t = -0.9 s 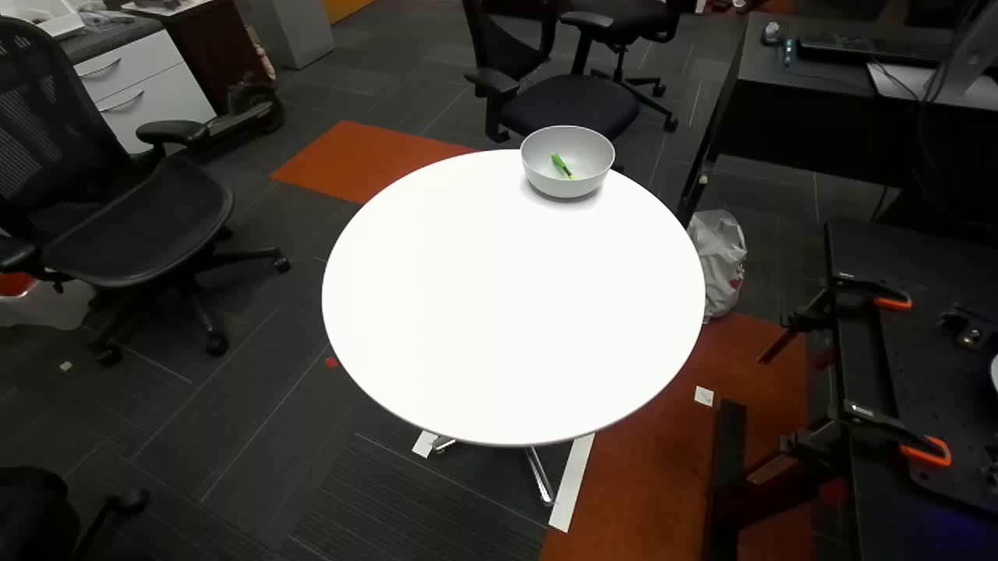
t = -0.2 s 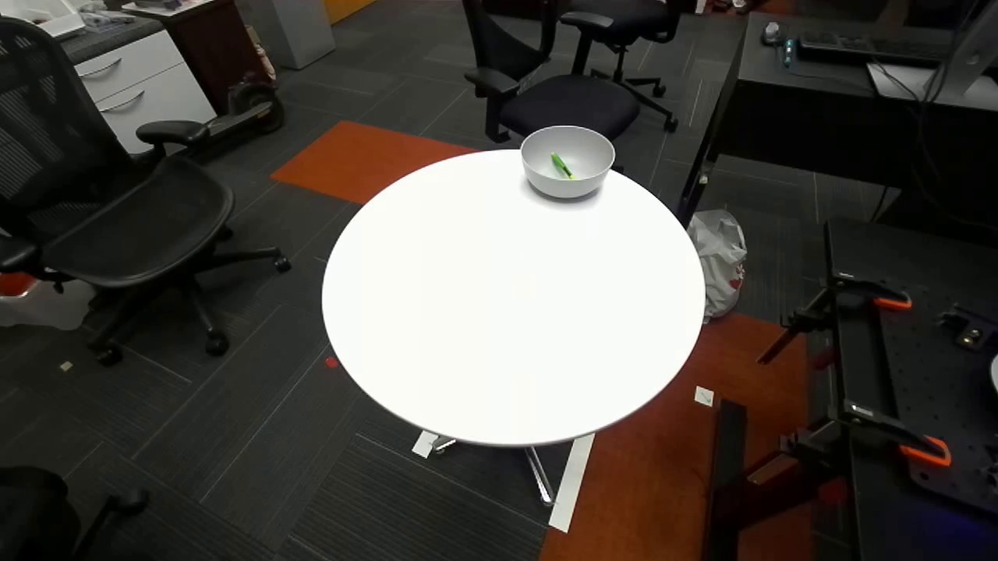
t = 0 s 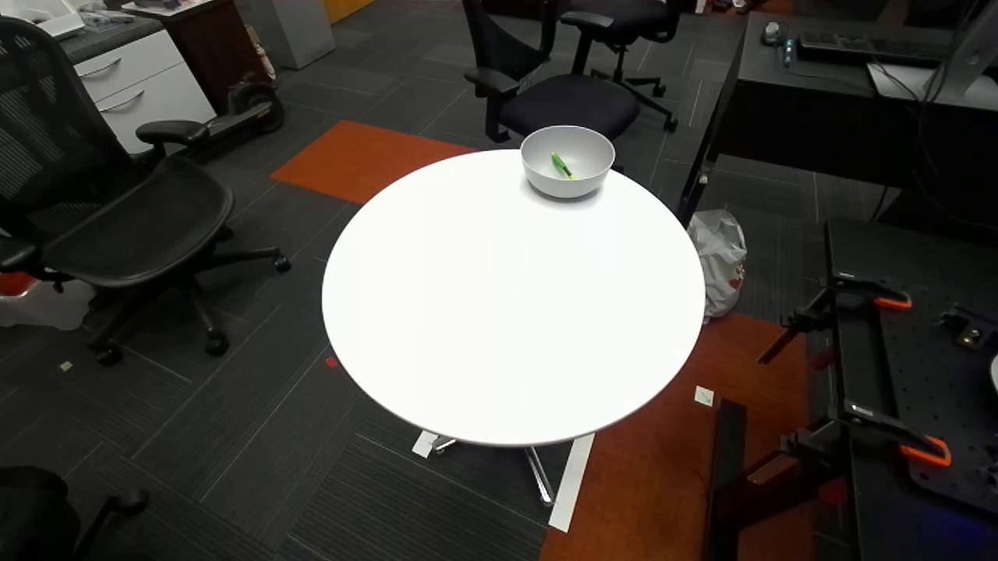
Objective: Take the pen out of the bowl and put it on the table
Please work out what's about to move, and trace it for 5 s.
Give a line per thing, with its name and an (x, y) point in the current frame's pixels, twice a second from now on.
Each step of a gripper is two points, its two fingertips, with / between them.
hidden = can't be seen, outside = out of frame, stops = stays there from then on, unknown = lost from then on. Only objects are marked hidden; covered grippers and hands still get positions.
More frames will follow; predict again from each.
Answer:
green pen: (563, 168) (563, 168) (563, 168) (563, 168) (563, 168) (563, 168) (563, 168) (563, 168) (563, 168) (561, 167) (551, 131)
gripper: outside outside (696, 17)/(657, 36) (640, 70)/(594, 84) (622, 108)/(575, 121) (609, 129)/(565, 142) (595, 138)/(553, 151) (586, 152)/(546, 165) (574, 166)/(549, 175) (560, 169)/(555, 170) (547, 134)/(542, 135)

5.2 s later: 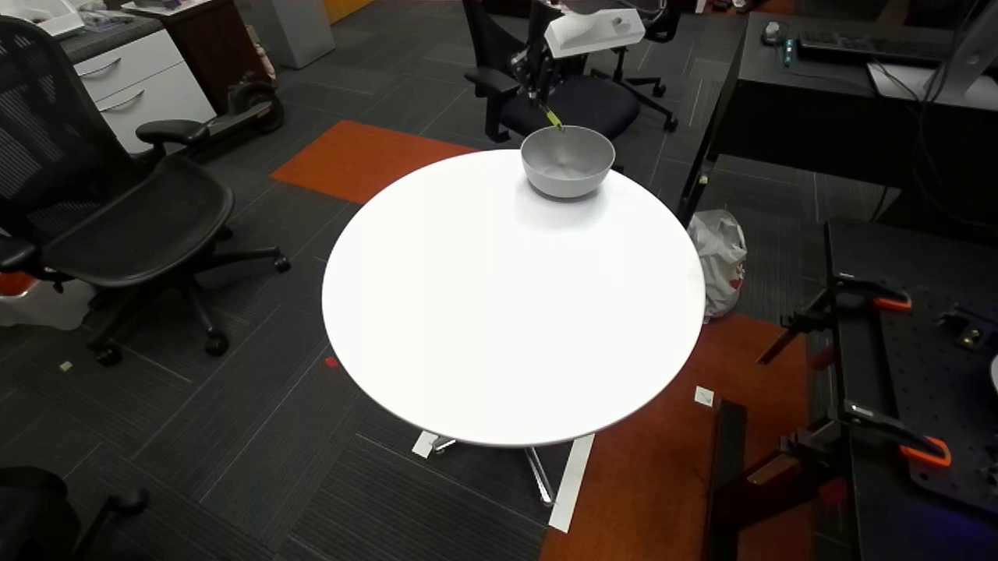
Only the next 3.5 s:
green pen: (546, 109) (532, 154) (518, 199) (507, 244) (528, 281) (549, 318) (543, 312) (537, 326)
gripper: (540, 105)/(534, 107) (521, 67)/(515, 68) (492, 114)/(486, 116) (487, 241)/(482, 246) (522, 308)/(519, 313) (535, 318)/(528, 331) (531, 289)/(508, 329) (527, 267)/(498, 310)

